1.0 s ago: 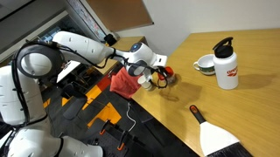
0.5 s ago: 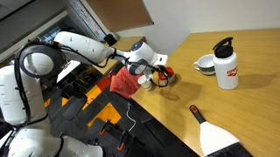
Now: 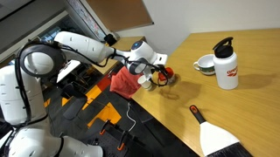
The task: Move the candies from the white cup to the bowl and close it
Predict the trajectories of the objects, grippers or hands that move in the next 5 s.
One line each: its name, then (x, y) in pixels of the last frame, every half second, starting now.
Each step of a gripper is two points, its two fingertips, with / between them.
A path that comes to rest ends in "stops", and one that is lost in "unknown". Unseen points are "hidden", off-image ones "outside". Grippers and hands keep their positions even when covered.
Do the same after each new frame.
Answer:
gripper: (170, 77)/(168, 74) (169, 75)/(163, 68) (167, 68)/(161, 61) (169, 70)/(160, 64) (178, 85)/(164, 81) (186, 91)/(170, 89) (197, 92)/(179, 95) (202, 96)/(185, 103) (200, 99)/(183, 107) (200, 102)/(183, 110) (203, 107)/(187, 115)

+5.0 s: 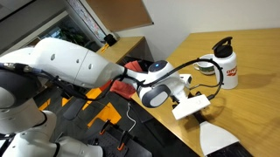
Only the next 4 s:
white hand brush with black bristles: (217, 140) (217, 140) (217, 140) (217, 140) (209, 122) (203, 107) (197, 92) stops
gripper: (203, 107)/(187, 115) (204, 108)/(189, 116) (203, 110)/(193, 115) (202, 111)/(196, 114) (197, 95)/(191, 98) (191, 79)/(185, 82) (190, 71)/(185, 74) (191, 72)/(186, 74) (194, 70)/(185, 74)

